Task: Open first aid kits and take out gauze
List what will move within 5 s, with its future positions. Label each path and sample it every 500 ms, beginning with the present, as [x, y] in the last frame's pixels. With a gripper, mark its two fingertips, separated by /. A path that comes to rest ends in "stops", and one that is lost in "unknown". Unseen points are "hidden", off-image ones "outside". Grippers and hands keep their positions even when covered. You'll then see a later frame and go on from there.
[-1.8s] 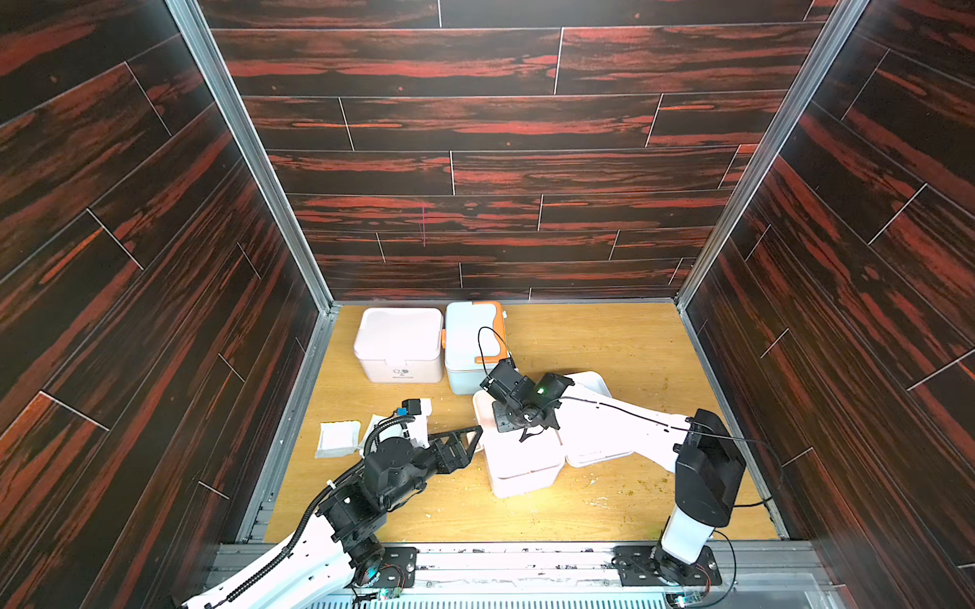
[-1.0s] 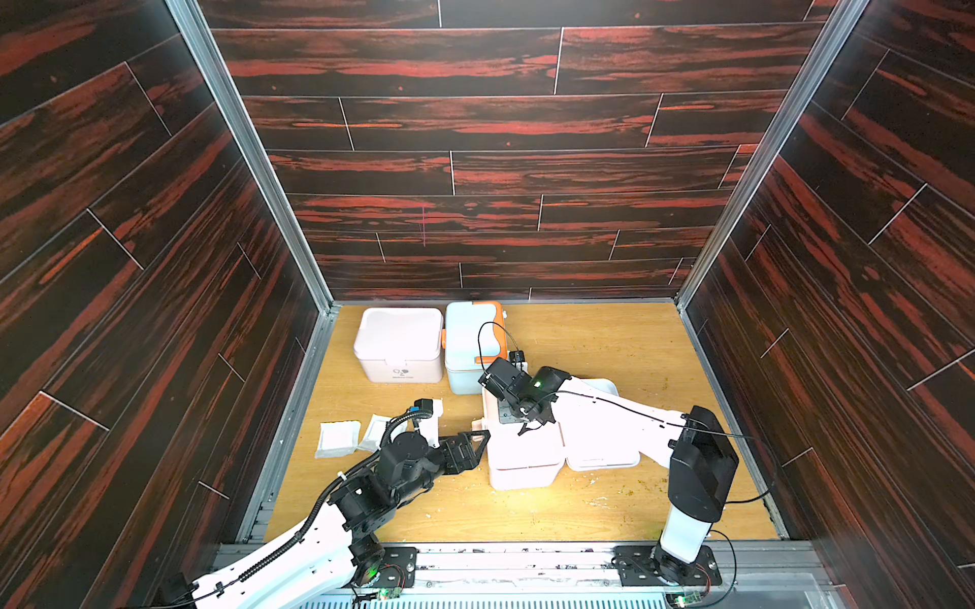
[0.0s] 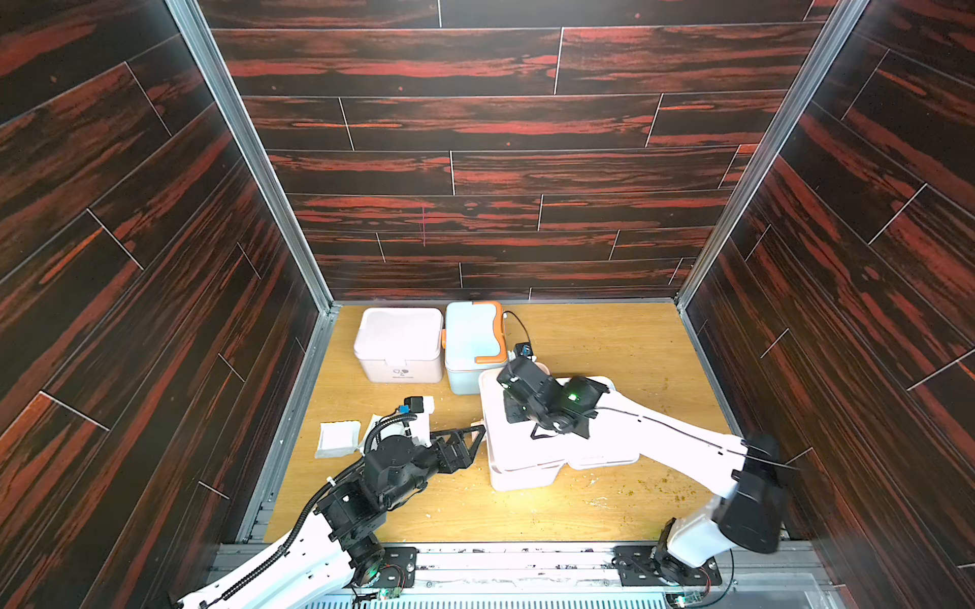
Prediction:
white inner tray: [524, 419] [580, 403] [664, 411] [634, 404] [568, 407] [524, 415] [524, 421] stops
robot's left gripper: [457, 431]/[484, 429] [449, 415]/[474, 420] [429, 411]/[455, 422] [445, 411]/[476, 418] [437, 427]/[467, 427] [429, 429]/[458, 428] [429, 429]/[458, 428] [429, 429]/[459, 429] [430, 429]/[460, 428] [433, 430]/[463, 429] [445, 424]/[476, 424]
robot's right gripper: [517, 397]/[518, 396] [560, 378]/[562, 378] [680, 391]/[681, 391] [631, 381]/[632, 381] [533, 389]/[535, 389] [516, 394]/[517, 394] [518, 403]/[519, 403] [516, 406]/[517, 406] [516, 406]/[517, 406] [509, 406]/[523, 405] [499, 401]/[526, 399]

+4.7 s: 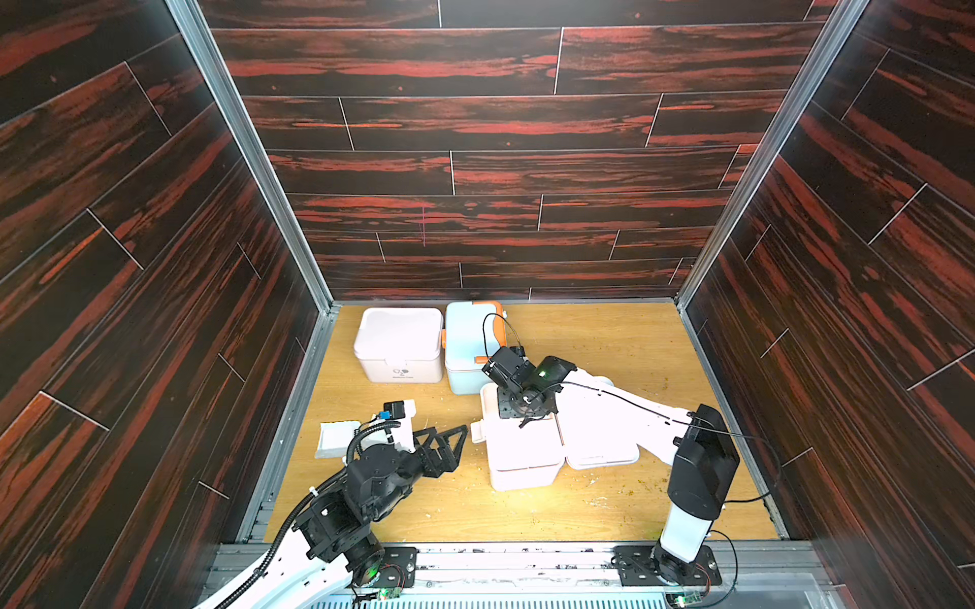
white first aid box with hinged lid: [558, 432] [558, 432] [558, 432] [558, 432] [560, 426] [563, 420] [550, 421] [541, 424] stops
robot's left gripper: [436, 430]/[466, 429] [456, 417]/[488, 417] [496, 408]/[533, 411] [510, 417]/[549, 420] [518, 424]/[555, 425] [529, 421]/[566, 421] [530, 419]/[564, 417] [481, 410]/[515, 407] [452, 418]/[484, 409] [475, 427]/[494, 411] [498, 424]/[507, 406]
robot's right gripper: [505, 406]/[526, 404] [526, 399]/[565, 398] [587, 387]/[619, 399] [621, 396]/[640, 419] [613, 393]/[621, 415] [613, 378]/[618, 394] [585, 382]/[595, 389] [540, 403]/[557, 401] [528, 404]/[555, 399] [530, 410]/[549, 403] [530, 417]/[545, 409]

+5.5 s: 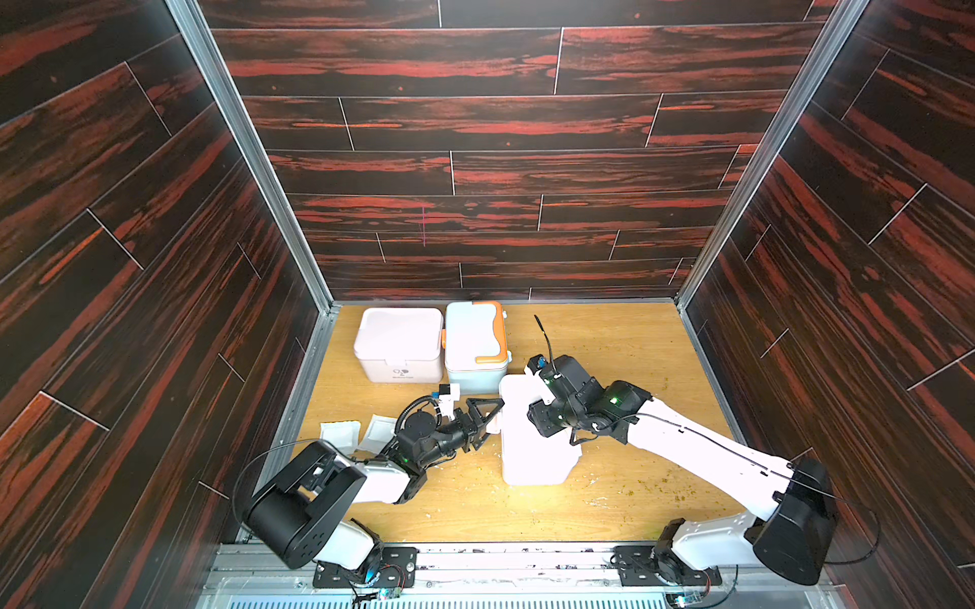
white first aid box with hinged lid: [538, 429] [539, 429] [539, 429] [540, 429] [542, 429] [546, 428] [567, 424] [578, 422] [579, 421] [583, 417] [618, 396]
robot's left gripper: [498, 421]/[504, 403] [483, 428]/[496, 409] [478, 416]/[498, 400] [498, 422]/[522, 410] [491, 422]/[517, 411] [503, 419]/[529, 407] [529, 419]/[555, 407] [534, 409]/[561, 397] [470, 406]/[500, 398] [442, 416]/[475, 407] [455, 418]/[488, 410]
robot's right gripper: [529, 417]/[544, 409] [526, 417]/[543, 408] [533, 410]/[551, 403] [534, 416]/[551, 409] [550, 410]/[577, 403] [557, 422]/[577, 420] [581, 401]/[616, 407] [583, 399]/[619, 404] [517, 447]/[548, 430] [508, 449]/[543, 436] [568, 427]/[605, 427]

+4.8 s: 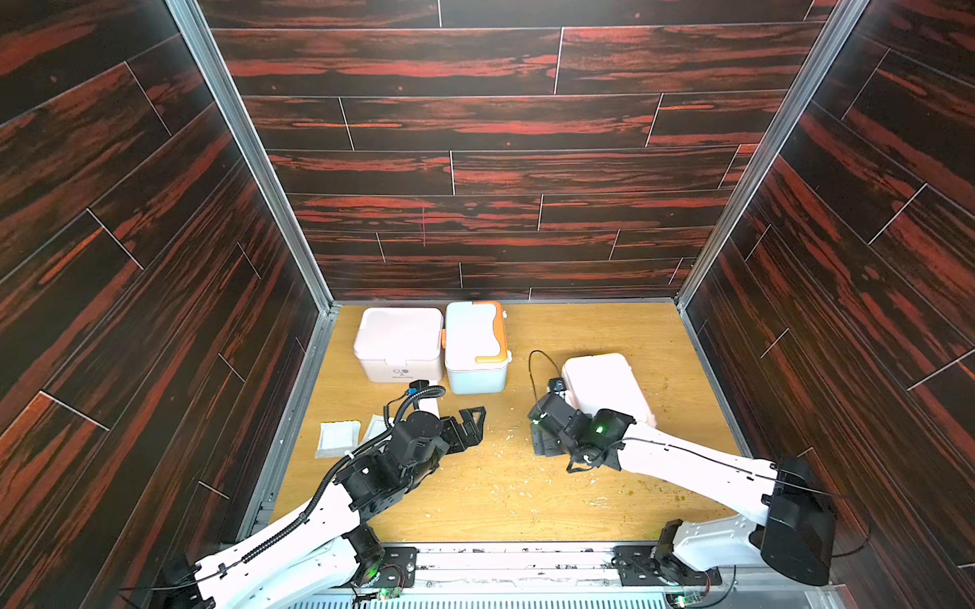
white first aid box with hinged lid: [608, 402] [631, 389] [638, 377] [640, 367] [641, 358] stops
robot's left gripper: [450, 419]/[484, 411] [460, 415]/[493, 408] [462, 415]/[495, 409] [465, 411]/[499, 405] [462, 371]/[500, 366] [476, 354]/[513, 350] [482, 358]/[516, 353] [459, 368]/[496, 362] [440, 345]/[476, 334] [450, 346]/[483, 336] [466, 348]/[497, 338]
robot's right gripper: [538, 433]/[574, 427] [590, 416]/[628, 422] [606, 407]/[641, 419] [607, 370]/[636, 387] [586, 376]/[613, 392] [599, 396]/[626, 410] [610, 414]/[641, 430] [591, 381]/[620, 394] [548, 335]/[562, 343] [523, 313]/[535, 320] [514, 312]/[526, 319]

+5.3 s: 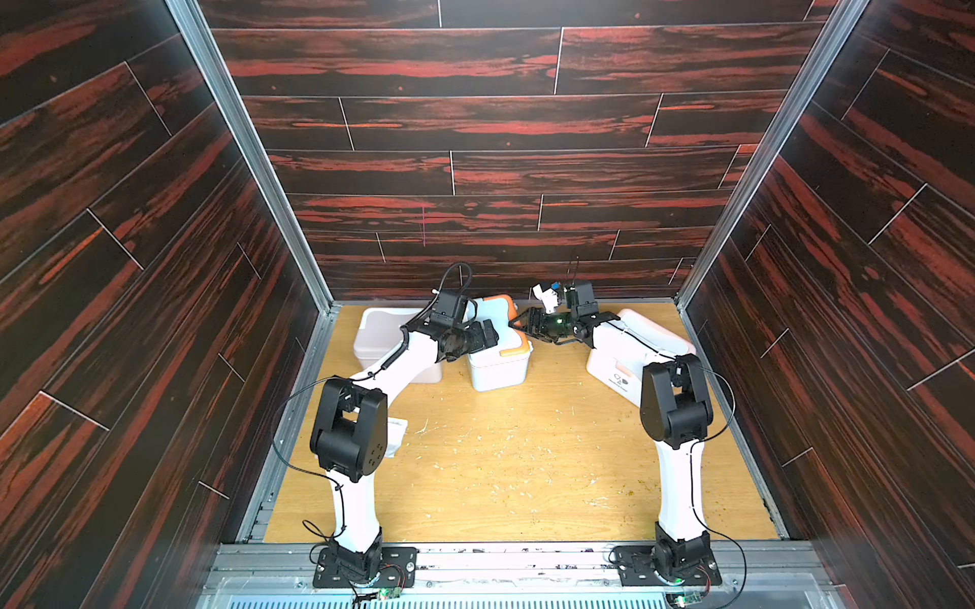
light blue first aid box with orange handle: [494, 343] [503, 355] [513, 388] [515, 403] [516, 409] [516, 414] [515, 415] [511, 415] stops
robot's left gripper: [469, 348]/[499, 337] [474, 361]/[506, 351] [482, 392]/[516, 384] [479, 416]/[514, 409] [450, 423]/[484, 415] [478, 456]/[512, 454] [491, 452]/[527, 448] [466, 431]/[499, 421] [449, 425]/[481, 413] [473, 454]/[505, 447] [487, 447]/[517, 437]
robot's right gripper: [509, 323]/[522, 329] [517, 343]/[529, 349] [528, 385]/[542, 389] [534, 431]/[550, 432] [540, 410]/[568, 410] [521, 365]/[548, 364] [520, 364]/[543, 363] [534, 390]/[555, 389] [540, 398]/[562, 400] [530, 358]/[549, 362] [520, 355]/[536, 359]

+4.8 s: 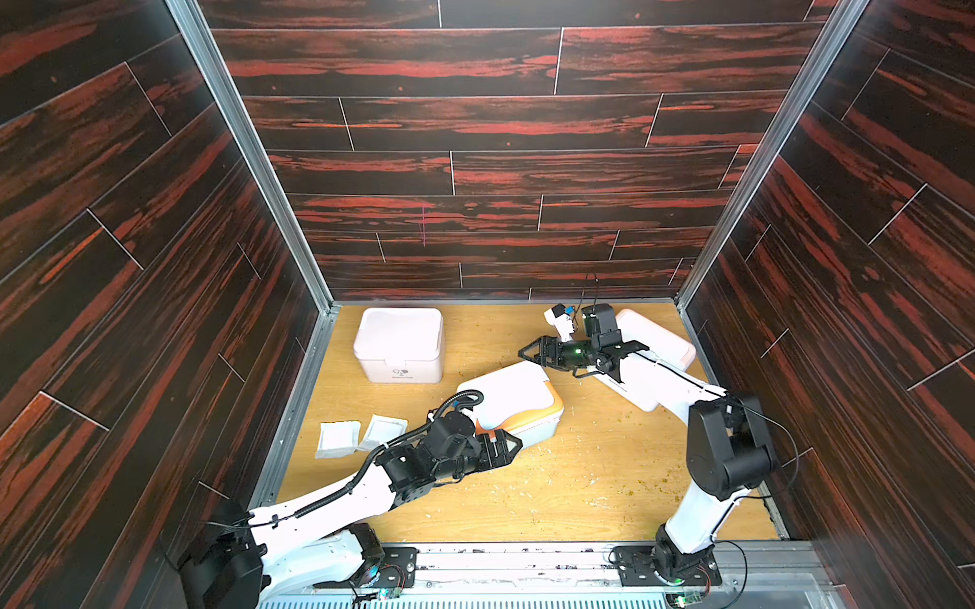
light blue first aid box with orange handle: [510, 411] [507, 410] [507, 410] [506, 416] [516, 419] [538, 416] [551, 418] stops
robot's left gripper: [490, 452]/[520, 443] [475, 431]/[508, 424] [470, 371]/[507, 367] [479, 376]/[513, 372] [481, 406]/[515, 399] [500, 409]/[528, 398] [505, 425]/[533, 416] [486, 420]/[508, 407] [513, 415]/[526, 402] stops
robot's right gripper: [520, 353]/[535, 358] [534, 367]/[557, 372] [552, 404]/[572, 408] [542, 420]/[556, 426] [539, 389]/[557, 397] [547, 377]/[568, 387] [555, 380]/[581, 388] [553, 386]/[585, 381] [551, 406]/[568, 401] [540, 407]/[555, 402] [538, 406]/[552, 401]

